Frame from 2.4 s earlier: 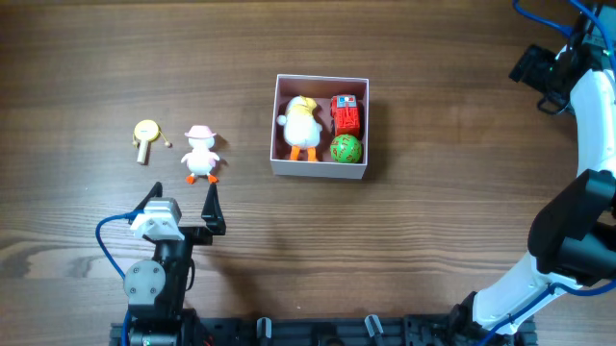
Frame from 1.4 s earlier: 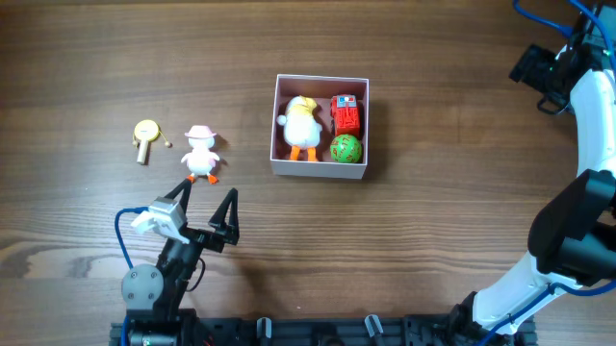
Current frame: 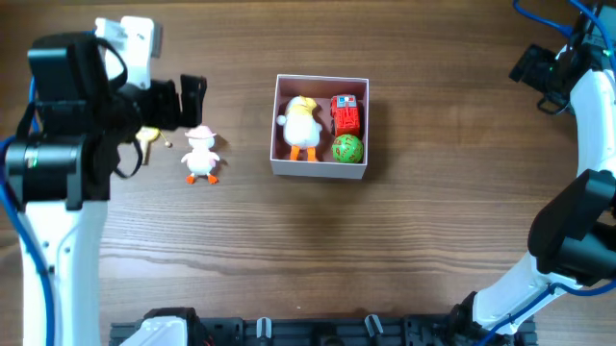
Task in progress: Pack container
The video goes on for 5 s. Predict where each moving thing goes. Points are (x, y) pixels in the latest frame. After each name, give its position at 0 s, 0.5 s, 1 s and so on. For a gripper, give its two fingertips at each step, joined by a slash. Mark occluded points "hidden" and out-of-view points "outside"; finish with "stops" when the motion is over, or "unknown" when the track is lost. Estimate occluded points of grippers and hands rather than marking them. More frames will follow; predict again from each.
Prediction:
robot's left gripper: (141, 77)/(201, 87) (146, 116)/(201, 107) (168, 135)/(217, 126) (183, 143)/(227, 134) (185, 157)/(229, 148) (180, 168)/(224, 159) (182, 159)/(225, 150) (182, 156)/(225, 147) (183, 160)/(226, 151) (189, 160)/(221, 153) (199, 158)/(214, 155)

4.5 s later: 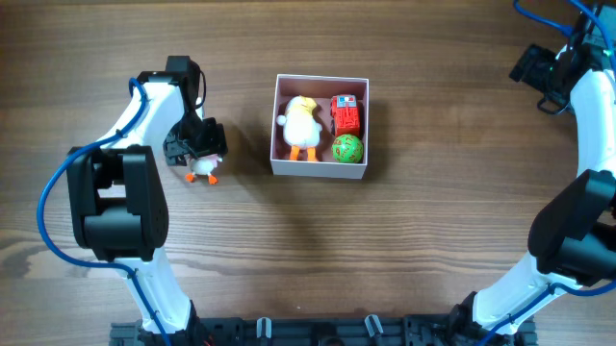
small duck toy with pink hat: (203, 155) (205, 154) (209, 140) (204, 138) (204, 139) (207, 139) (209, 140) (221, 136) (274, 115) (326, 95) (330, 107)
robot's left gripper: (189, 160)/(221, 153) (199, 158)/(214, 155) (199, 130)/(215, 126) (232, 91)/(253, 90) (186, 130)/(209, 126) (191, 147)/(215, 141) (205, 150)/(214, 148) (211, 137)/(215, 136) (242, 90)/(247, 89) (319, 94)/(329, 94) (322, 110)/(328, 110)

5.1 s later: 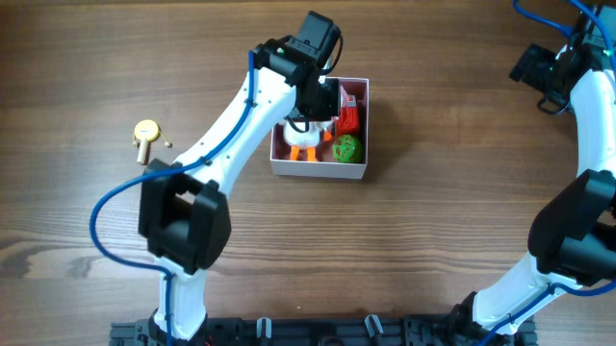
small duck toy with pink hat: (328, 111) (325, 119) (326, 130) (315, 130) (296, 130) (289, 130) (289, 130) (289, 130) (289, 130) (295, 131) (300, 130)
square pink-white box: (320, 127) (320, 127) (320, 127) (310, 127) (293, 127) (286, 127) (286, 127) (286, 127) (286, 127) (294, 129) (298, 128)
white and yellow plush duck: (301, 127) (300, 128) (296, 127) (287, 127) (269, 127) (262, 127) (262, 127) (262, 127) (262, 127) (268, 132) (272, 131)
red toy truck: (346, 115) (346, 115) (347, 113) (338, 114) (322, 115) (316, 115) (316, 115) (316, 115) (316, 115) (320, 113) (324, 113)
green patterned ball: (346, 149) (346, 149) (346, 149) (337, 149) (319, 150) (312, 150) (312, 150) (312, 150) (312, 150) (321, 148) (326, 147)
robot's left gripper: (321, 113)/(328, 113) (306, 123)/(341, 119) (297, 122)/(342, 117) (242, 108)/(285, 92) (202, 85)/(244, 63) (159, 125)/(206, 104) (192, 146)/(239, 134) (190, 146)/(237, 135) (184, 152)/(228, 135) (199, 159)/(242, 143) (207, 153)/(249, 137)

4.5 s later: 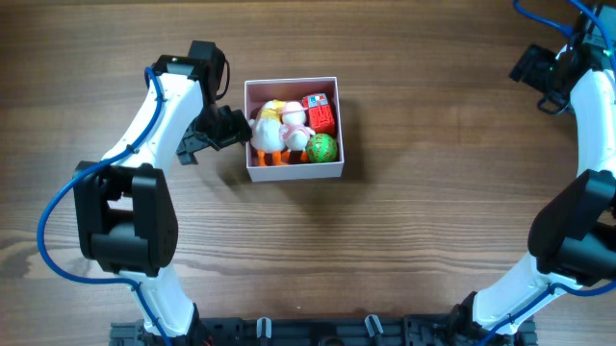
small duck toy with pink hat: (295, 131) (300, 130) (304, 130) (308, 130) stops
square pink-white box: (294, 129) (298, 128) (303, 128) (308, 127) stops
white and yellow plush duck: (268, 132) (272, 131) (276, 130) (280, 130) stops
red toy truck: (320, 113) (324, 113) (328, 112) (332, 111) stops
green patterned ball: (321, 148) (326, 147) (330, 147) (334, 146) stops
robot's left gripper: (199, 159)/(242, 143) (207, 153)/(249, 137) (209, 134)/(250, 116) (217, 122)/(257, 104) (221, 120)/(261, 103) (222, 119)/(262, 103) (175, 136)/(215, 113) (116, 152)/(157, 124) (104, 142)/(151, 128) (112, 138)/(157, 127) (119, 144)/(162, 134)

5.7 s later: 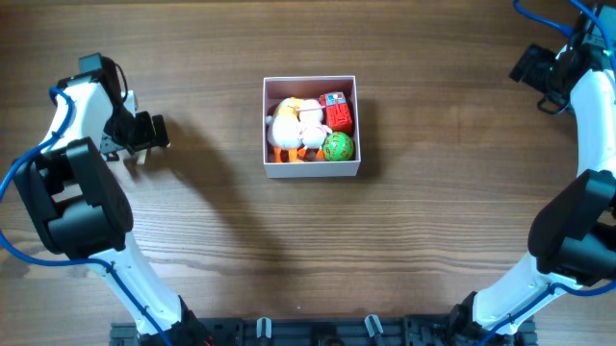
yellow rattle drum: (147, 139) (147, 139) (147, 139) (147, 139) (147, 139) (147, 139) (147, 139) (146, 140) (142, 140) (149, 136) (212, 100)
robot's left gripper: (122, 154)/(165, 144) (115, 155)/(159, 147) (115, 155)/(157, 147) (115, 153)/(158, 148) (119, 153)/(162, 147) (121, 156)/(163, 151) (120, 157)/(163, 150) (133, 155)/(152, 152) (140, 153)/(144, 153) (146, 151)/(147, 151) (171, 101)/(173, 101)

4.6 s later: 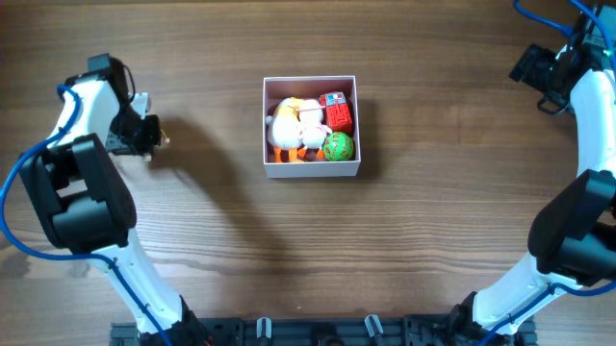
yellow rattle drum: (151, 136) (227, 92) (285, 70) (312, 81) (306, 90) (303, 95) stops
robot's left gripper: (149, 149)/(151, 149) (192, 92)/(194, 92) (292, 99)/(296, 101) (301, 99)/(307, 103) (265, 85)/(284, 93) (250, 75)/(294, 87) (213, 75)/(267, 88) (224, 86)/(276, 99) (219, 104)/(271, 117) (197, 95)/(254, 106) (185, 108)/(239, 100)

